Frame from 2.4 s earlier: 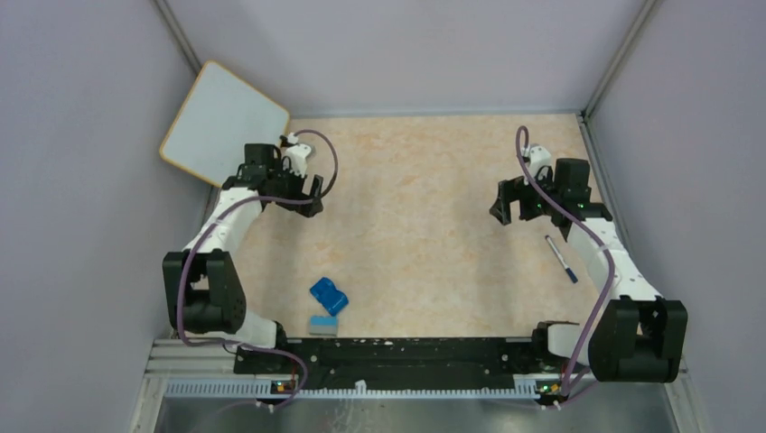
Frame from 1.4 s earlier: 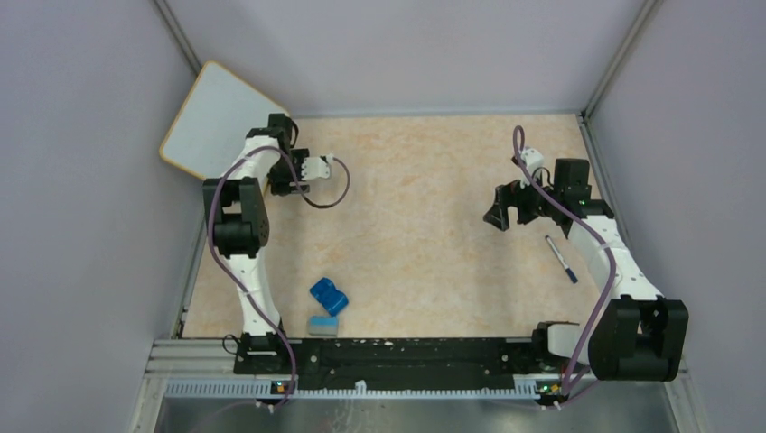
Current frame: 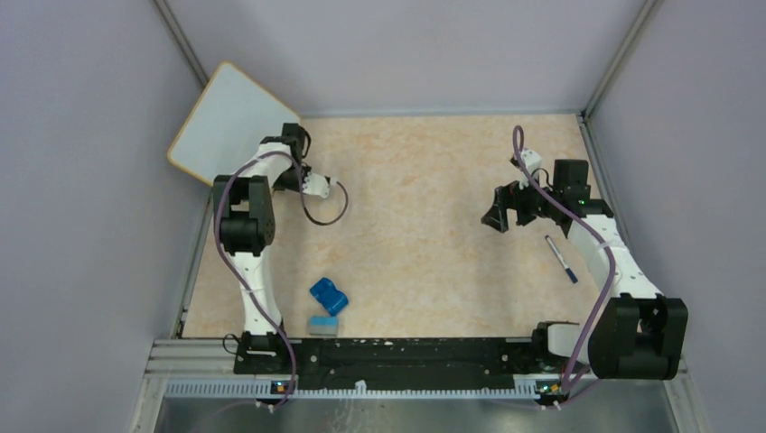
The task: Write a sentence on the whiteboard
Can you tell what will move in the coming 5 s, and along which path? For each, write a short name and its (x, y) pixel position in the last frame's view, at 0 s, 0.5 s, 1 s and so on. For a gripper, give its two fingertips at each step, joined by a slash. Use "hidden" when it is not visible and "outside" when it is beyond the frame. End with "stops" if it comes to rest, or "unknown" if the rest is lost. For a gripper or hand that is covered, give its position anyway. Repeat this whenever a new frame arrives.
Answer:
yellow-framed whiteboard: (235, 135) (293, 151) (344, 175) (374, 212) (373, 229) stops
white marker pen: (560, 258) (560, 258) (560, 258) (560, 258) (560, 258) (560, 258) (560, 258) (560, 258) (560, 258) (554, 258) (536, 211)
blue marker cap: (572, 276) (572, 276) (572, 276) (572, 276) (572, 276) (572, 276) (572, 276) (572, 276) (572, 276) (565, 275) (540, 231)
robot's left gripper: (279, 184)/(278, 187) (324, 196)/(323, 198) (376, 230)/(374, 233) (399, 273)/(397, 276) (388, 296)/(385, 299) (410, 285)/(394, 308) (430, 217)/(431, 252) (427, 194)/(441, 225) (431, 187)/(448, 216) (431, 182)/(449, 212) (433, 170)/(450, 200)
robot's right gripper: (482, 219)/(505, 206) (485, 216)/(509, 204) (498, 206)/(523, 196) (506, 201)/(531, 191) (507, 203)/(532, 192) (515, 207)/(543, 195) (545, 218)/(571, 213) (557, 236)/(573, 232) (551, 250)/(561, 245) (554, 252)/(555, 251) (532, 191)/(532, 191)

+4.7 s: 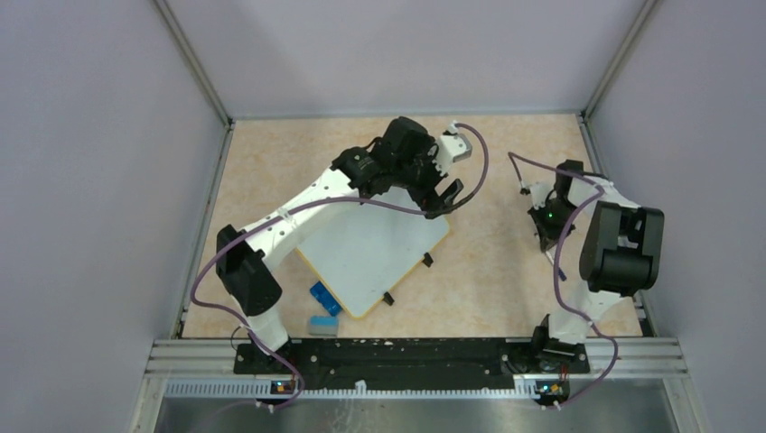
white marker pen: (551, 257) (527, 180) (509, 142) (498, 146) (496, 148) (492, 151) (467, 182) (461, 192) (457, 196) stops
blue marker cap: (561, 274) (526, 201) (498, 165) (486, 169) hidden hidden hidden hidden hidden hidden hidden
robot's left gripper: (433, 179)/(451, 209) (434, 161)/(452, 192) (446, 149)/(465, 178) (465, 160)/(483, 184) (479, 162)/(488, 173) (475, 168)/(476, 170) (451, 185)/(451, 188) (450, 203)/(450, 206) (451, 205)/(451, 207) (451, 210)/(451, 213) (446, 199)/(447, 221)
robot's right gripper: (544, 248)/(544, 248) (525, 147)/(525, 147) (508, 128)/(508, 128) (503, 135)/(503, 135) (491, 144)/(491, 144) (480, 143)/(490, 147) (465, 178)/(471, 175) (459, 189)/(462, 187) (455, 198)/(456, 197) stops

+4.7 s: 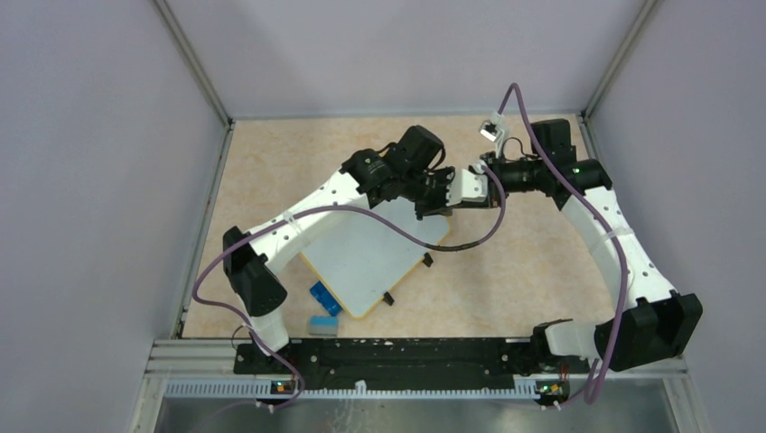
white marker pen: (455, 200) (457, 201) (457, 202) (457, 202) (458, 201) (470, 184) (464, 173) (452, 184) (445, 203) (441, 210) (439, 212)
robot's left gripper: (451, 211)/(451, 213) (433, 198)/(435, 220) (438, 210)/(438, 212) (440, 210)/(440, 213) (438, 209)/(439, 212) (414, 222)/(415, 226) (353, 156)/(355, 158) (274, 188)/(276, 188) (279, 227)/(282, 227) (275, 237)/(283, 236) (274, 224)/(288, 222)
robot's right gripper: (453, 204)/(454, 203) (453, 200)/(453, 200) (451, 202)/(452, 201) (451, 201)/(452, 201) (453, 199)/(453, 199) (474, 178)/(474, 177) (470, 168)/(470, 167) (443, 181)/(444, 181) (444, 198)/(444, 198) (439, 209)/(439, 209) (439, 210)/(440, 210)

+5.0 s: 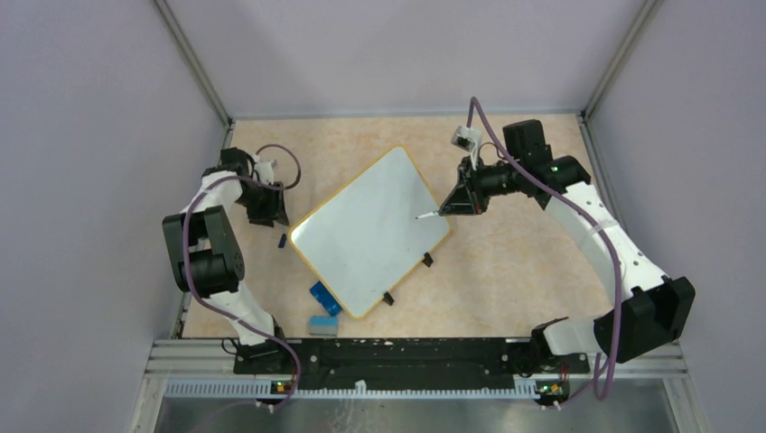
yellow-framed whiteboard: (372, 232) (372, 232) (375, 233) (382, 236) (397, 240) (400, 242) (408, 246) stops
white marker pen: (439, 212) (459, 188) (466, 188) (471, 188) (472, 188) (474, 191) (473, 193) (457, 203) (429, 214) (405, 218) (400, 222)
robot's left gripper: (274, 225)/(288, 223) (308, 213)/(314, 212) (343, 242)/(348, 242) (367, 255)/(372, 255) (382, 257)/(386, 257) (396, 242)/(399, 242) (419, 243)/(422, 244) (382, 192)/(390, 195) (323, 175)/(337, 187) (331, 215)/(337, 223) (355, 229)/(356, 232)
robot's right gripper: (439, 210)/(440, 210) (459, 187)/(460, 186) (469, 184)/(469, 184) (471, 186)/(471, 185) (471, 187)/(472, 186) (473, 189)/(474, 189) (474, 190)/(474, 190) (459, 203)/(459, 202) (428, 212)/(428, 211) (398, 218)/(398, 217) (397, 219)/(397, 218)

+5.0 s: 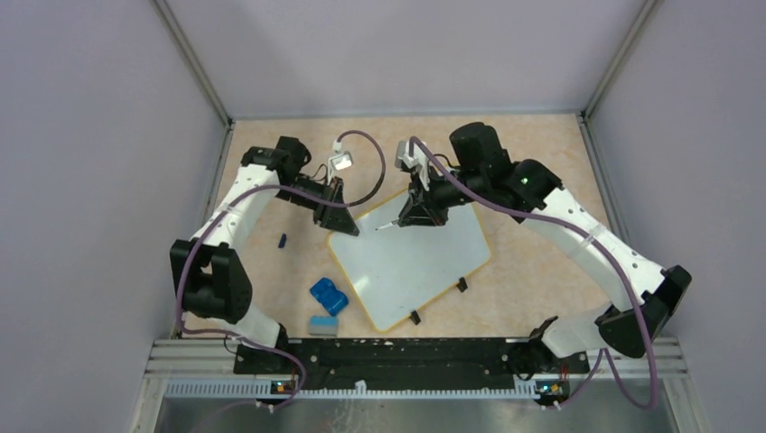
white marker pen: (400, 222) (405, 226) (396, 225) (393, 226) (394, 232) (391, 232) (383, 239) (378, 244) (373, 239) (370, 236) (369, 235)
robot's left gripper: (357, 229)/(358, 231) (373, 219)/(374, 222) (346, 212)/(349, 218) (349, 226)/(350, 227) (349, 237)/(349, 237) (343, 219)/(346, 221) (342, 222)/(346, 225) (348, 231)/(349, 232) stops
robot's right gripper: (398, 221)/(398, 220) (404, 225)/(404, 225) (395, 223)/(395, 222) (390, 225)/(390, 224) (392, 232)/(393, 231) (390, 231)/(390, 230) (379, 239)/(379, 238) (375, 243)/(375, 242) (370, 238)/(370, 237) (368, 237)/(368, 236) (365, 233)/(365, 232)

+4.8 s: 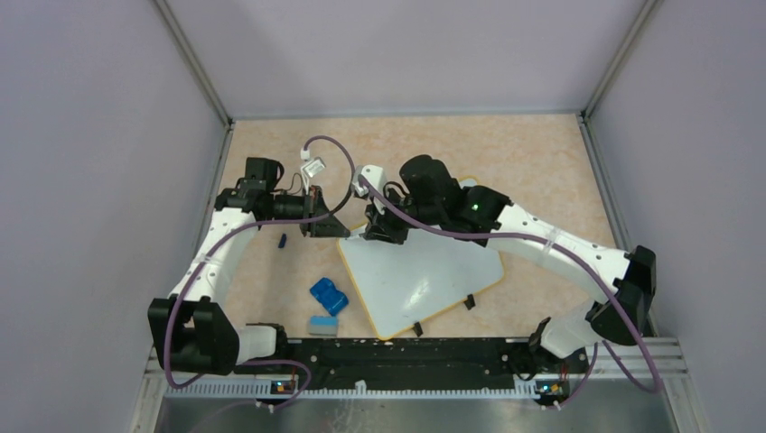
white marker pen: (369, 234) (369, 235) (370, 236) (371, 237) (374, 239) (376, 240) (377, 238) (376, 239) (376, 243) (379, 249) (381, 250)
robot's right gripper: (365, 234)/(365, 233) (365, 233)/(366, 232) (367, 235)/(367, 234) (370, 248)/(370, 247) (373, 255)/(373, 254) (373, 240)/(373, 239) (374, 236)/(374, 235) (372, 239)/(372, 238) (369, 244)/(369, 244) (372, 248)/(372, 247) (379, 254)/(379, 253)

